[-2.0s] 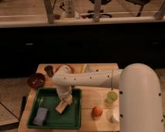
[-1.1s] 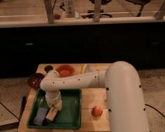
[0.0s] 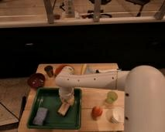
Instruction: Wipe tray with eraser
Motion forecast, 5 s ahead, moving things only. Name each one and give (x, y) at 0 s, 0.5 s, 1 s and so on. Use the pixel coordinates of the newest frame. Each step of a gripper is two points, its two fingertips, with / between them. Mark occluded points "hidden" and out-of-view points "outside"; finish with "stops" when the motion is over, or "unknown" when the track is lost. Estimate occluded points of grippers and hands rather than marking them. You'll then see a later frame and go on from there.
wooden eraser: (64, 109) (56, 111) (56, 113) (62, 109) (62, 107) (60, 112) (65, 115) (67, 107) (63, 108) (64, 110) (67, 109)
robot's right gripper: (67, 104)/(66, 104) (56, 106)/(55, 106) (59, 111)/(58, 111) (68, 108)/(67, 107) (65, 103)/(63, 103) (58, 110)/(57, 110) (66, 111)/(65, 111) (69, 103)/(67, 103) (63, 103)/(62, 103) (66, 107)/(65, 106) (71, 105)/(70, 104)

